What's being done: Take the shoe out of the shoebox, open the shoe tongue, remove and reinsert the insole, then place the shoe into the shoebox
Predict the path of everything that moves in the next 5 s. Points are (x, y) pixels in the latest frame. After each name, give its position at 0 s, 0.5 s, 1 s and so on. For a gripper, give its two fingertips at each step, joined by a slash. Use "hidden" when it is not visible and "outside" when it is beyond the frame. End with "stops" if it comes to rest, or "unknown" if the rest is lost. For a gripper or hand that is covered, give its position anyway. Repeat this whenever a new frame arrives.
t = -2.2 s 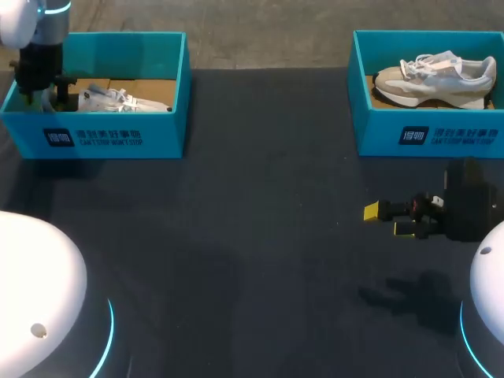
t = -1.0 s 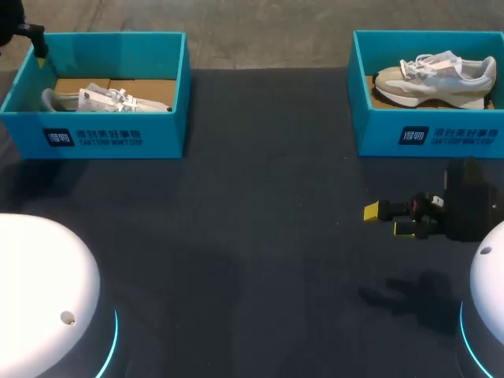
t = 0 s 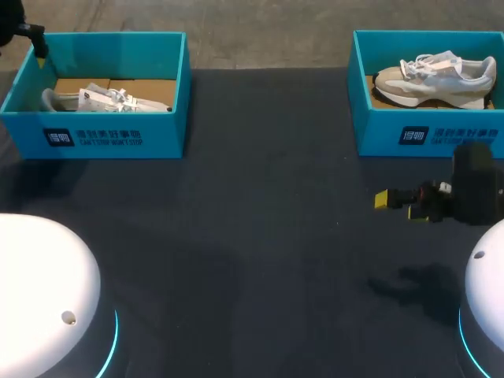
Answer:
robot's right gripper: (378, 204)/(408, 213) (397, 150)/(432, 156) (430, 82)/(469, 87) (443, 50)/(484, 57) (438, 47)/(480, 47) (435, 47)/(479, 44) (458, 31)/(500, 31) (466, 32)/outside (473, 50)/outside (481, 57)/(502, 58) (485, 60)/(501, 61)

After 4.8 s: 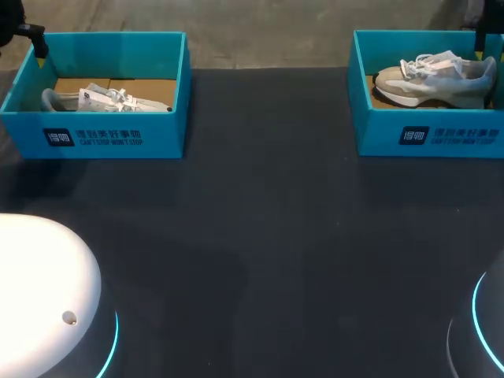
white and beige sneaker: (437, 80) (437, 80) (437, 80) (438, 80) (442, 75) (447, 68) (452, 56) (458, 26) (460, 14) (455, 16) (440, 24)
robot's right gripper: (483, 58)/(499, 59) (485, 66)/(502, 67) (483, 76)/(499, 76) (481, 81)/(497, 81) (489, 82)/(494, 82) (495, 79)/(499, 79) outside outside outside outside outside

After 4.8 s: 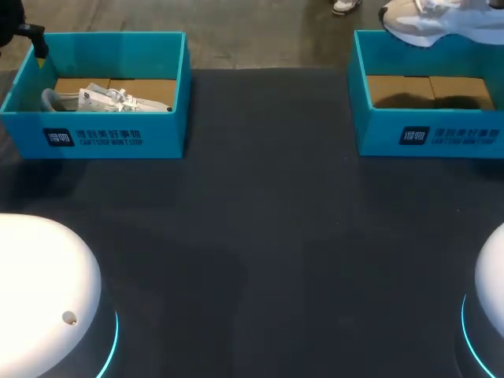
white and beige sneaker: (450, 17) (425, 35) (397, 56) (366, 89) (334, 139) (311, 175) (307, 186) (307, 187) (286, 199) (267, 207) (253, 212)
robot's right gripper: outside (497, 27)/(502, 27) (472, 47)/(478, 46) (447, 76)/(453, 75) (418, 119)/(423, 118) (396, 154)/(402, 152) (392, 160)/(397, 159) (391, 160)/(397, 159) (377, 169)/(383, 168) (342, 181)/(347, 180) (332, 195)/(337, 195)

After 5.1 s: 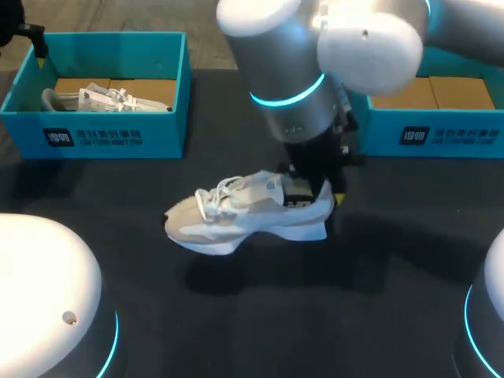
white and beige sneaker: (250, 213) (251, 229) (251, 239) stops
robot's right gripper: (332, 201)/(337, 200) (330, 218)/(335, 218) (322, 226)/(327, 226) (322, 230)/(327, 230) (306, 229)/(331, 226) (288, 211)/(333, 212) (281, 190)/(329, 190) (281, 197)/(327, 186) (295, 199)/(331, 169) (286, 188)/(311, 151) (313, 196)/(329, 157)

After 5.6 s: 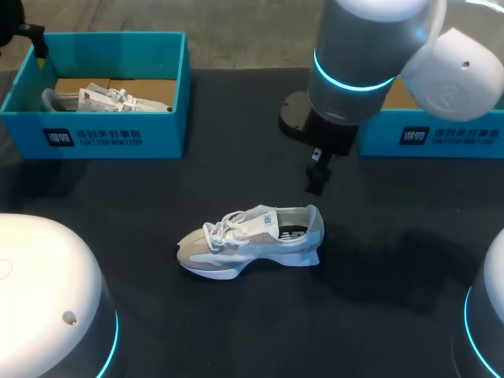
robot's right gripper: (314, 192)/(330, 154) (323, 192)/(340, 156) (333, 179)/(350, 146) (342, 181)/(352, 148) (343, 183)/(353, 149) (345, 194)/(351, 158) (362, 220)/(362, 184) (367, 236)/(364, 198) (363, 243)/(362, 207) stops

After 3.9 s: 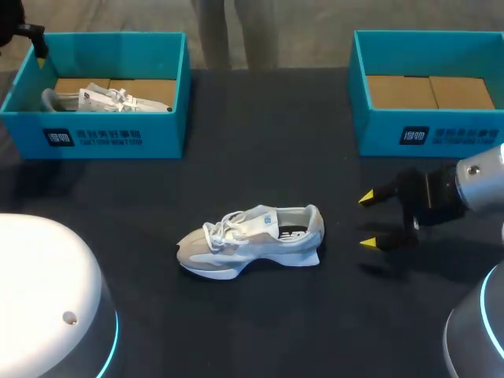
robot's left gripper: (38, 63)/outside (38, 63)/outside (38, 63)/outside (38, 63)/outside (38, 63)/outside (38, 63)/outside (38, 63)/outside (38, 63)/outside (38, 63)/outside (38, 63)/outside (54, 59)/(13, 66)
robot's right gripper: (364, 243)/(362, 207) (363, 244)/(362, 207) (363, 244)/(362, 207) (354, 247)/(352, 210) (330, 251)/(329, 215) (315, 251)/(314, 215) (303, 254)/(301, 219) (297, 255)/(295, 222) stops

